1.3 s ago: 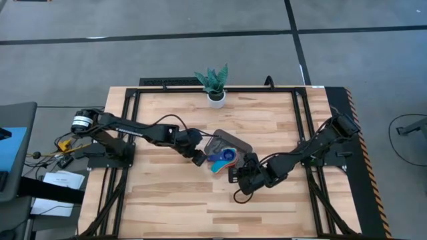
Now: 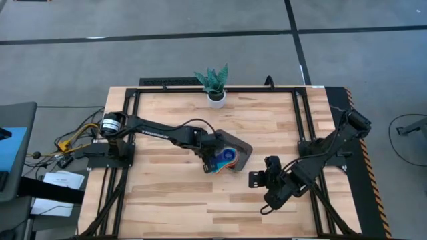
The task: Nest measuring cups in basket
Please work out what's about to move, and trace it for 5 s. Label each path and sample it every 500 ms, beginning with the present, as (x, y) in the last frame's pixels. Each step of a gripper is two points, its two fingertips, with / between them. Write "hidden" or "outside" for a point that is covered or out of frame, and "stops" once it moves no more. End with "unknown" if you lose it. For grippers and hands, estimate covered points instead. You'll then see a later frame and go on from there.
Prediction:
robot's left gripper: (214, 156)/(214, 156) (216, 157)/(216, 157) (200, 178)/(200, 178) (210, 176)/(210, 176) (213, 169)/(213, 169) (197, 151)/(197, 151) (202, 135)/(202, 135) (204, 144)/(204, 144) (203, 160)/(204, 160) (192, 147)/(192, 147) (190, 138)/(190, 138)
robot's right gripper: (252, 176)/(252, 176) (252, 176)/(252, 176) (245, 182)/(246, 182) (247, 181)/(248, 181) (248, 181)/(249, 181) (259, 171)/(259, 171) (254, 160)/(254, 160) (251, 153)/(251, 153) (246, 146)/(246, 145) (246, 143)/(246, 143) (268, 134)/(268, 133)

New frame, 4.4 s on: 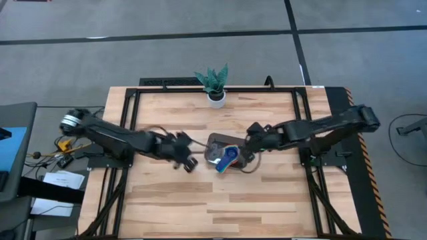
robot's left gripper: (194, 155)/(194, 155) (192, 141)/(192, 141) (183, 128)/(183, 128) (175, 123)/(175, 123) (173, 134)/(173, 134) (174, 138)/(174, 138) (175, 142)/(175, 142) (169, 150)/(169, 150) (167, 154)/(167, 154) (169, 149)/(169, 149) (169, 149)/(169, 149)
robot's right gripper: (246, 145)/(246, 144) (264, 137)/(264, 137) (276, 131)/(276, 131) (273, 133)/(273, 133) (269, 138)/(269, 138) (268, 139)/(268, 139) stops

